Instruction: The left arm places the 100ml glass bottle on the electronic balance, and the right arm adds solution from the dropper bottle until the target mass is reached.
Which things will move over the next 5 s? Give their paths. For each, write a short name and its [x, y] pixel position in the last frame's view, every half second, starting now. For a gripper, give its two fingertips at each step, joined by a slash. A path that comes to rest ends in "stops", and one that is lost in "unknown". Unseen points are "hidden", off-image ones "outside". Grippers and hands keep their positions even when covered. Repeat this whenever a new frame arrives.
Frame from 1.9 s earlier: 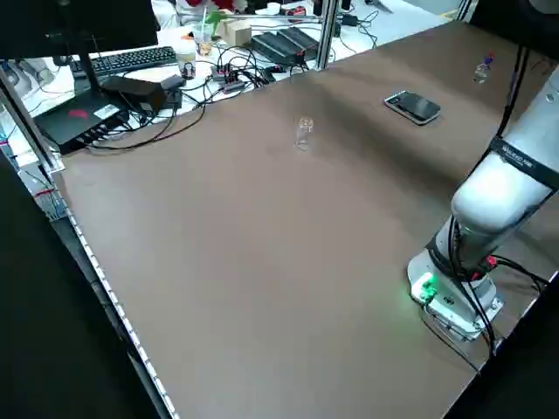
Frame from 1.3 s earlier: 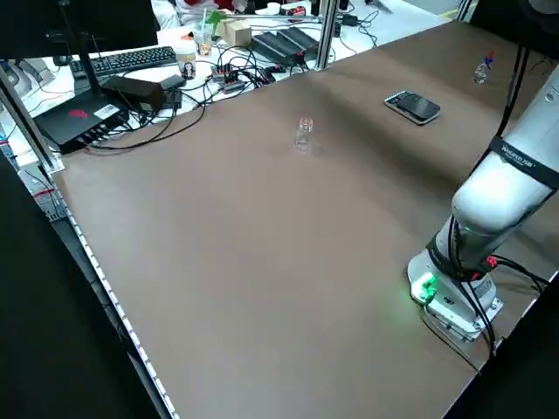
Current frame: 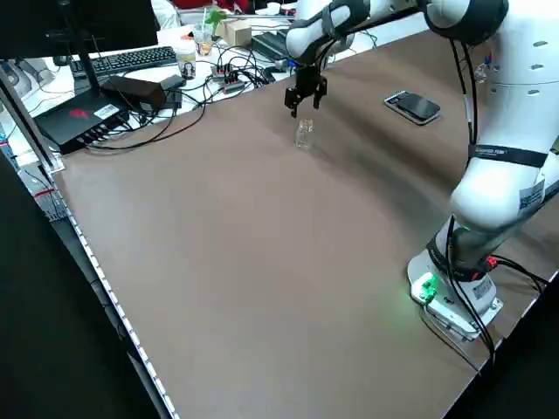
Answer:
clear glass bottle: [304, 134] [304, 134] [304, 134] [305, 133] [302, 122] [318, 112] [355, 102] [392, 91] [406, 92] [415, 96] [419, 98]
left gripper: [294, 117]/[316, 108] [297, 128]/[318, 120] [300, 132]/[317, 126] [302, 132]/[315, 128] [299, 122]/[312, 118] [316, 112]/[328, 107] [354, 101]/[365, 96] [392, 90]/[402, 85] [407, 90]/[418, 85] [416, 92]/[427, 87] [418, 92]/[432, 85]

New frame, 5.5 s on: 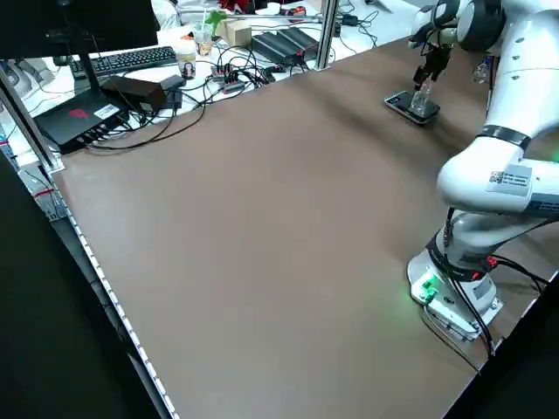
dropper with red bulb: [486, 65] [486, 65] [486, 65] [486, 65] [486, 65] [486, 65] [489, 57] [493, 49] [496, 41] stops
left gripper: [417, 90]/[434, 81] [393, 51]/[411, 41] outside outside outside outside outside outside outside outside outside
right gripper: outside outside outside [489, 55]/[497, 57] [490, 54]/[496, 56] [490, 53]/[495, 55] [493, 46]/[498, 48] [495, 38]/[500, 40] [498, 31]/[503, 32] stops

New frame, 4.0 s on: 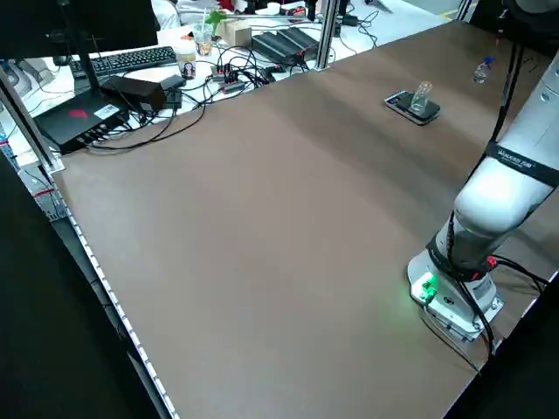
dropper with red bulb: [496, 41] [497, 39] [497, 38] [497, 36] [491, 34] [485, 32] [480, 29] [474, 24] [462, 28] [449, 38] [442, 51]
right gripper: [498, 31]/[503, 32] [498, 29]/[504, 31] [499, 27]/[504, 29] [499, 26]/[504, 27] [493, 23]/[498, 25] [488, 21]/[493, 23] [483, 18]/[488, 19] [478, 12]/[484, 13] [466, 16]/[471, 18] [453, 27]/[458, 29] [446, 39]/[452, 41]

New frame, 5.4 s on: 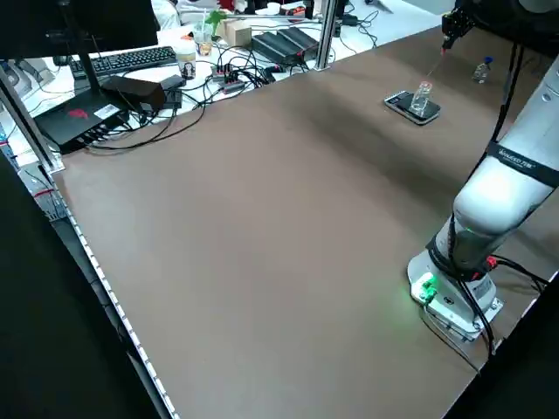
dropper with red bulb: [437, 62] [436, 64] [435, 67] [434, 68] [437, 50] [442, 32] [468, 21] [490, 14] [493, 23] [497, 33] [499, 40]
right gripper: [441, 49]/[446, 51] [440, 51]/[445, 53] [439, 54]/[445, 55] [439, 55]/[444, 56] [443, 37]/[448, 39] [449, 19]/[454, 21] [474, 9]/[479, 10] [494, 2]/[499, 4] [497, 12]/[503, 14] [501, 22]/[506, 23] [503, 29]/[508, 31]

